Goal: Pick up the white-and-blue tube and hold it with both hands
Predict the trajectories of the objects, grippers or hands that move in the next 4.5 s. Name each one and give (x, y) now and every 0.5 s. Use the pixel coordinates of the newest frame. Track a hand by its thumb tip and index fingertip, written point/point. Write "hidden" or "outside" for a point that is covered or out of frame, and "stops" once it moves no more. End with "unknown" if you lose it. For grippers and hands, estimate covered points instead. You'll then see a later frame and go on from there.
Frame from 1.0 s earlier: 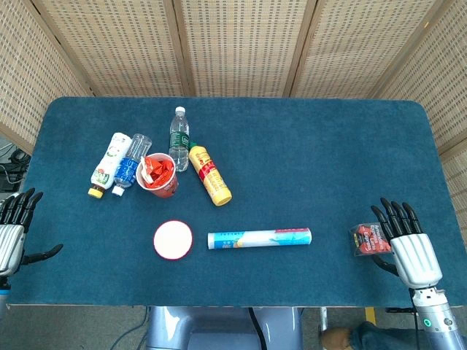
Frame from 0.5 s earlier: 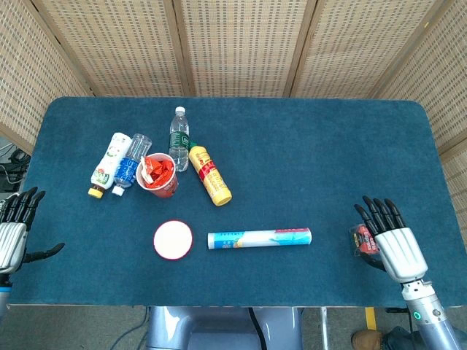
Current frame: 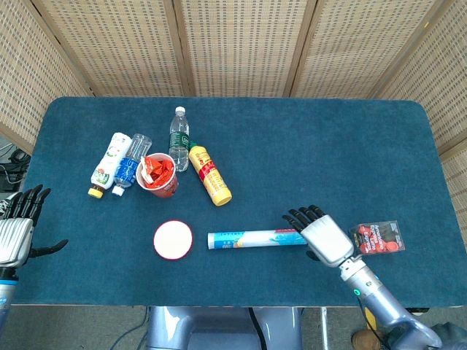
white-and-blue tube: (260, 238) (260, 238) (260, 238) (256, 234) (251, 221) (241, 208) (234, 206) (231, 207) stops
left robot hand: (68, 241)/(50, 189) (69, 240)/(52, 188) (70, 239)/(53, 187) (71, 239)/(54, 187) (92, 233)/(83, 178) (149, 222)/(158, 170) (191, 217)/(207, 174) (208, 216)/(221, 184) (209, 217)/(219, 192) (208, 217)/(218, 195)
right robot hand: (307, 252)/(283, 217) (287, 246)/(266, 221) (287, 245)/(269, 223) (287, 244)/(271, 221) (282, 234)/(270, 210) (272, 223)/(263, 198) (264, 221)/(255, 196) (260, 222)/(251, 197) (260, 224)/(251, 198) (264, 229)/(249, 190)

